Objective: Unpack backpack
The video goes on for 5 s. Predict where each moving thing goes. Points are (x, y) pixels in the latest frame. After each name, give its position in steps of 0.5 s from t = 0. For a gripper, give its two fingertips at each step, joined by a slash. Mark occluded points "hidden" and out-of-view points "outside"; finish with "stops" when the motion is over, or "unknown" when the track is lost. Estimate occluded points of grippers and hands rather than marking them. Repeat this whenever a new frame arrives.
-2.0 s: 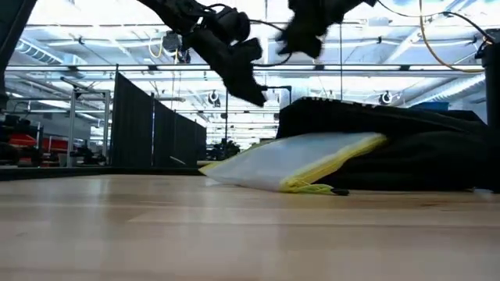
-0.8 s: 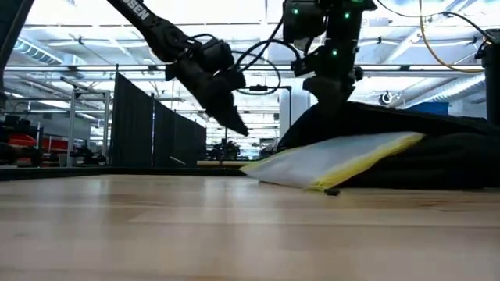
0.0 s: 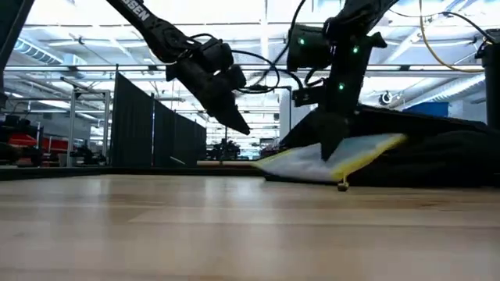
white mesh pouch with yellow trim: (332, 158) (330, 160) (331, 158) (334, 156) (336, 156) (337, 157) (339, 157) (347, 156) (351, 155) stops
left gripper: (248, 135)/(250, 131) (249, 150)/(252, 146) (265, 151)/(268, 145) (280, 149)/(287, 140) (277, 167)/(290, 159) (266, 168)/(278, 162) (259, 169)/(270, 164) (275, 172)/(285, 165) (283, 169)/(292, 163) (278, 157)/(285, 152) (274, 146)/(279, 142)
right gripper: (325, 162)/(320, 144) (322, 150)/(318, 140) (326, 150)/(326, 139) (346, 146)/(345, 137) (349, 146)/(348, 138) (355, 143)/(353, 137) (361, 141)/(358, 136) (358, 141)/(356, 136) (354, 143)/(352, 137) (345, 151)/(346, 141) (336, 159)/(340, 145)

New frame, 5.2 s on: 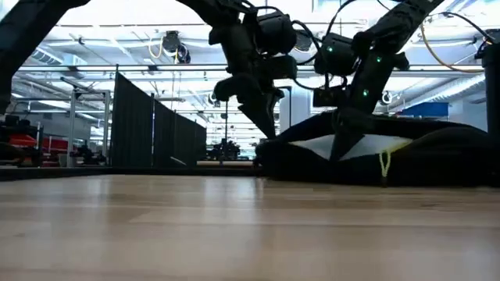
white mesh pouch with yellow trim: (351, 151) (352, 148) (360, 144) (360, 144) (360, 144) (370, 143) stops
left gripper: (272, 140)/(276, 137) (281, 132)/(285, 129) (291, 122)/(295, 119) (281, 137)/(289, 129) (290, 171)/(300, 164) (276, 170)/(282, 165) (269, 147)/(273, 143) (272, 97)/(276, 95) (269, 91)/(273, 89) (257, 95)/(261, 93) (242, 100)/(246, 97)
right gripper: (332, 162)/(337, 147) (339, 159)/(341, 147) (351, 157)/(348, 149) (350, 158)/(348, 151) (349, 158)/(346, 152) (366, 159)/(363, 153) (376, 161)/(373, 155) (377, 163)/(374, 156) (364, 145)/(360, 140) (336, 145)/(331, 139) (315, 160)/(309, 153)

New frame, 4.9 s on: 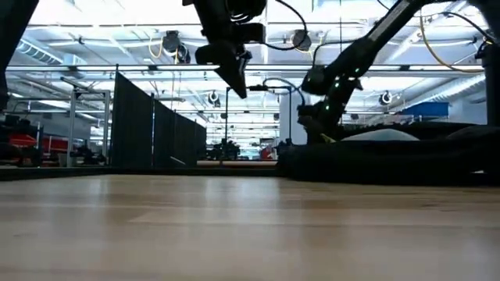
white mesh pouch with yellow trim: (374, 144) (377, 145) (402, 143) hidden hidden hidden hidden hidden hidden hidden hidden
black backpack: (391, 152) (387, 152) (379, 149) (372, 131) (374, 118) (379, 113) (372, 134) (366, 146) (334, 150) (302, 152) (299, 152)
left gripper: (243, 99)/(247, 97) (239, 101)/(244, 98) (239, 100)/(244, 98) (218, 99)/(223, 96) (216, 95)/(220, 93) (229, 91)/(233, 88) (233, 90)/(237, 87) (236, 89)/(240, 87) (238, 89)/(242, 86) (252, 88)/(256, 85) (273, 105)/(277, 102)
right gripper: (316, 159)/(310, 152) (310, 154)/(305, 149) (305, 114)/(300, 111) (313, 56)/(307, 54) (333, 27)/(327, 24) (353, 22)/(346, 20) (405, 70)/(400, 67) (443, 117)/(431, 112) (405, 140)/(393, 135) (367, 147)/(361, 141) (362, 146)/(357, 140)

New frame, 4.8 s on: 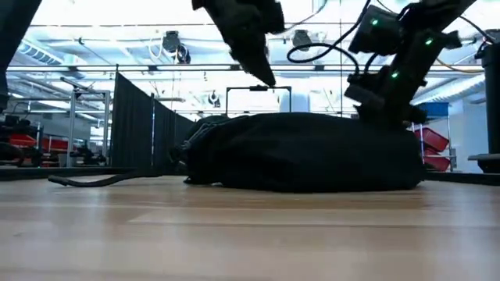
white mesh pouch with yellow trim: hidden hidden hidden hidden hidden hidden (267, 145) (256, 141) hidden hidden hidden
black backpack: (302, 152) (296, 153) (295, 153) (295, 154) (296, 154) (292, 156) (268, 156) (250, 153) (240, 154) (236, 154) (235, 154)
left gripper: (272, 87)/(276, 84) (274, 132)/(279, 128) (275, 140)/(280, 137) (301, 123)/(305, 118) (316, 137)/(321, 133) (329, 147)/(334, 143) (329, 156)/(334, 152) (329, 157)/(335, 153) (302, 101)/(307, 97) (268, 96)/(273, 93) (251, 124)/(255, 121)
right gripper: (373, 148)/(366, 142) (347, 143)/(342, 138) (334, 146)/(330, 140) (351, 145)/(346, 139) (364, 149)/(360, 144) (353, 153)/(348, 146) (315, 156)/(311, 151) (288, 152)/(284, 147) (301, 120)/(297, 116) (318, 123)/(314, 119) (326, 153)/(320, 147)

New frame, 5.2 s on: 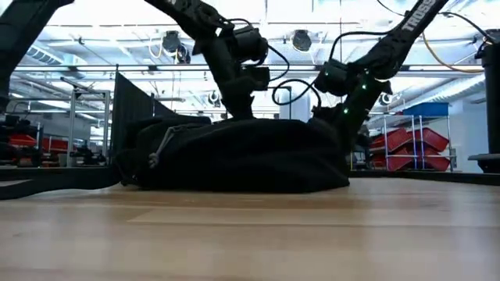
black backpack: (235, 155) (233, 156) (221, 157) (220, 157) (221, 158) (225, 126) (223, 148) stops
left gripper: (248, 133)/(253, 130) (247, 149)/(252, 145) (242, 152)/(247, 148) (241, 152)/(246, 148) (241, 152)/(246, 148) (241, 150)/(246, 146) (240, 123)/(245, 119) (181, 95)/(185, 93) (77, 79)/(81, 76) (59, 149)/(68, 146) (73, 171)/(86, 164)
right gripper: (327, 165)/(320, 158) (325, 136)/(319, 131) (312, 117)/(308, 114) (319, 135)/(312, 130) (330, 162)/(320, 155) (312, 62)/(306, 58) (286, 77)/(283, 74) (274, 83)/(271, 79) (248, 100)/(245, 97) (232, 105)/(228, 101) (232, 110)/(227, 105)

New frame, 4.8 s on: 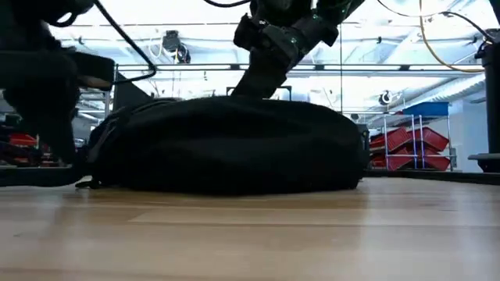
black backpack: (225, 147) (227, 148) (235, 150) (242, 143) (247, 136) stops
left gripper: (70, 165)/(80, 161) (79, 179)/(95, 169) (105, 178)/(115, 171) (121, 153)/(128, 148) (128, 132)/(135, 127) (129, 133)/(135, 128) (132, 136)/(138, 131) (132, 131)/(138, 127) (130, 132)/(136, 128) (127, 135)/(133, 131) (126, 136)/(132, 131)
right gripper: (234, 108)/(228, 104) (230, 112)/(226, 107) (228, 113)/(223, 109) (199, 91)/(194, 86) (166, 74)/(160, 67) (147, 84)/(142, 71) (149, 103)/(145, 88) (157, 97)/(152, 87) (149, 91)/(145, 85) (148, 83)/(145, 79) (149, 81)/(146, 77)

